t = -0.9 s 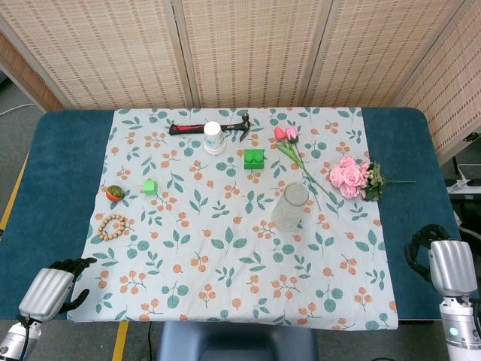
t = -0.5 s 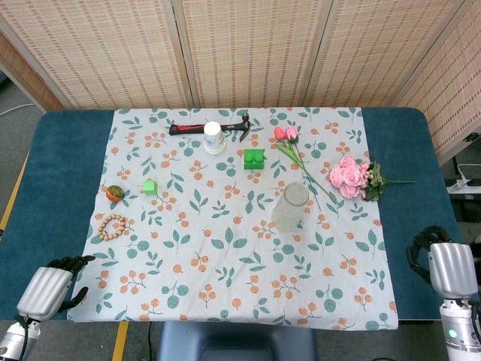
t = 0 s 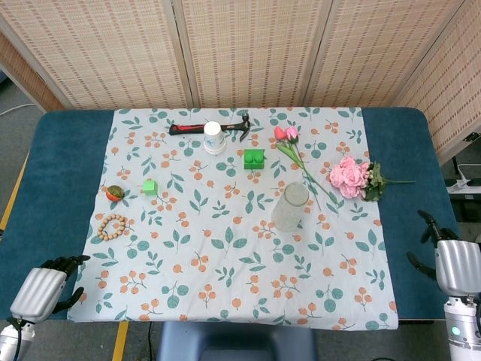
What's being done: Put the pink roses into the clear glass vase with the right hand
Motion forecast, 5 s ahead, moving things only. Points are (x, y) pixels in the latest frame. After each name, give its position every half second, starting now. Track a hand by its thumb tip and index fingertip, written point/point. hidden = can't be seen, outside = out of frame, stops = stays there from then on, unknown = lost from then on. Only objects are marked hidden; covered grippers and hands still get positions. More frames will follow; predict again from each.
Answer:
pink rose bouquet: (360, 180) (360, 180) (360, 180) (360, 180) (360, 180) (359, 180) (359, 181) (355, 182) (347, 179) (355, 176) (327, 184)
left robot hand: (82, 289)/(89, 258) (83, 290)/(91, 259) (83, 291)/(92, 260) (84, 292)/(93, 261) (86, 294)/(96, 264) (88, 296)/(98, 266) stops
right robot hand: (408, 253)/(419, 211) (400, 229)/(413, 180) (393, 208)/(403, 157) (384, 196)/(388, 151) (379, 191)/(380, 160) (378, 186)/(377, 168) (376, 186)/(375, 172) (374, 183)/(372, 170) (370, 178)/(364, 164) (381, 177)/(378, 165) (348, 198)/(353, 169)

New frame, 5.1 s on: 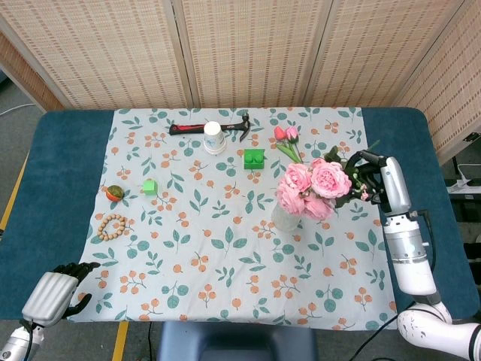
pink rose bouquet: (319, 186) (302, 185) (318, 176) (324, 180) (319, 186) (321, 187) (325, 182) (333, 180) (336, 185) (328, 187) (324, 188)
right robot hand: (339, 203)/(346, 170) (319, 191)/(325, 164) (316, 199)/(325, 175) (319, 203)/(327, 179) (321, 207)/(330, 181) (323, 209)/(332, 183) (325, 208)/(334, 182) (328, 208)/(337, 183) (329, 213)/(342, 185) (335, 219)/(353, 186) (379, 239)/(386, 189)

